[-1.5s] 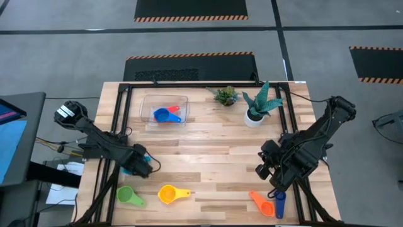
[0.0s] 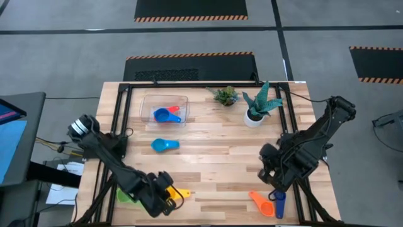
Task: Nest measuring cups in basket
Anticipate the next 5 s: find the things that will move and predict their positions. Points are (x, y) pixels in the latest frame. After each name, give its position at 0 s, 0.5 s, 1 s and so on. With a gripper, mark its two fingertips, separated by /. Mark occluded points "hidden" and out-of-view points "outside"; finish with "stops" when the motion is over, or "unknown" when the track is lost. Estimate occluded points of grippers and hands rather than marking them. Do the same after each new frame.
orange measuring cup: (263, 204) (263, 204) (263, 204) (260, 202) (241, 186) (215, 163) (214, 161) stops
navy measuring cup: (280, 202) hidden hidden hidden (280, 202) (280, 202) (280, 202) hidden hidden hidden (229, 163)
robot's left gripper: (171, 195)/(171, 195) (170, 175)/(170, 175) (172, 171)/(172, 171) (171, 172)/(171, 172) (172, 171)/(172, 171) (172, 170)/(172, 170) (173, 169)/(173, 169) (173, 169)/(173, 169) (173, 169)/(173, 169) (173, 169)/(173, 169) (174, 180)/(174, 181)
robot's right gripper: (264, 164)/(264, 163) (276, 201)/(276, 201) (269, 213)/(269, 213) (267, 213)/(267, 213) (237, 183)/(237, 183) (238, 175)/(238, 175) (275, 198)/(275, 198) (279, 192)/(279, 192) (241, 171)/(241, 171) (227, 168)/(227, 168) (248, 184)/(248, 183)

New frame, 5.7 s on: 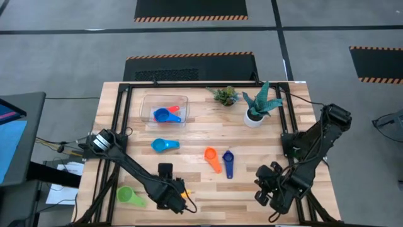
yellow measuring cup: (173, 194) (173, 184) (173, 164) (166, 119) (160, 114) (162, 114) (165, 111) (165, 108) (164, 107) (166, 109) (166, 110)
robot's left gripper: (167, 178)/(167, 188) (168, 181)/(168, 185) (178, 146)/(178, 146) (158, 102)/(158, 102) (159, 105)/(159, 106) (163, 107)/(163, 107) (164, 104)/(164, 104) (164, 99)/(164, 99) (162, 106)/(162, 106) (163, 106)/(163, 107) (165, 101)/(165, 105)
robot's right gripper: (255, 183)/(255, 183) (255, 182)/(255, 182) (253, 177)/(254, 176) (252, 173)/(252, 173) (247, 170)/(247, 169) (245, 166)/(245, 165) stops

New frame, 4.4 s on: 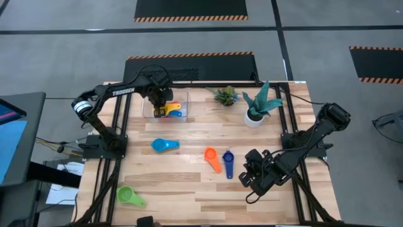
robot's left gripper: (163, 106)/(163, 107) (164, 101)/(164, 104) (173, 97)/(173, 98) (172, 101)/(172, 101) (171, 109)/(171, 109) (172, 99)/(172, 99) (162, 103)/(162, 103) (157, 112)/(157, 112) (166, 110)/(166, 110) (164, 105)/(164, 105) (166, 110)/(166, 110)

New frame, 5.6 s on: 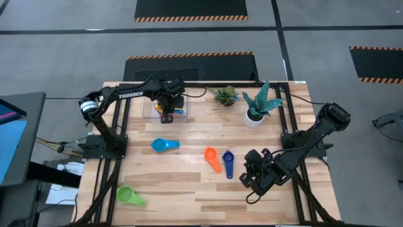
robot's left gripper: (172, 112)/(172, 112) (175, 115)/(175, 115) (179, 110)/(179, 110) (178, 101)/(178, 101) (167, 100)/(167, 100) (164, 109)/(164, 109) (158, 112)/(158, 112) (165, 100)/(165, 100) stops

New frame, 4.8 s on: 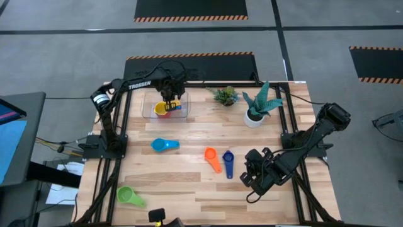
green measuring cup: (130, 196) (130, 196) (130, 196) (130, 196) (130, 196) (130, 196) (131, 197) (161, 174) (189, 150) (194, 145) (194, 144)
robot's left gripper: (169, 99)/(169, 99) (168, 101)/(168, 101) (171, 104)/(171, 104) (160, 102)/(160, 102) (146, 137)/(146, 137) (132, 178)/(132, 178) (124, 197)/(124, 197) (156, 177)/(156, 177) (182, 156)/(182, 156) (161, 155)/(161, 155) (146, 132)/(146, 132)
robot's right gripper: (244, 164)/(245, 164) (244, 164)/(245, 163) (244, 164)/(245, 163) (244, 164)/(244, 164) (244, 164)/(244, 163) (243, 164)/(244, 163) (243, 164)/(243, 163) (242, 165)/(242, 164) (240, 165)/(240, 165) (210, 146)/(211, 146) (188, 121)/(188, 120)

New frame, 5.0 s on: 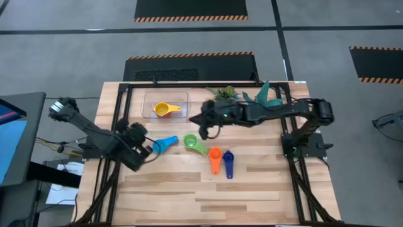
green measuring cup: (194, 144) (194, 144) (194, 144) (194, 144) (177, 150) (172, 150) (171, 149) (173, 150) (176, 151) stops
robot's left gripper: (146, 132)/(146, 132) (156, 131)/(156, 131) (158, 126)/(158, 126) (159, 128)/(159, 128) (160, 129)/(160, 129) (160, 134)/(160, 134) (159, 154)/(159, 154) (159, 155)/(159, 155) (168, 157)/(168, 157) (157, 160)/(157, 160) (148, 159)/(148, 159)
robot's right gripper: (188, 121)/(188, 120) (190, 125)/(190, 125) (188, 137)/(189, 135) (189, 142)/(193, 136) (190, 146)/(194, 141) (178, 150)/(182, 146) (180, 159)/(182, 155) (196, 171)/(196, 167) (204, 174)/(204, 170) (195, 167)/(195, 162) (167, 145)/(168, 140)

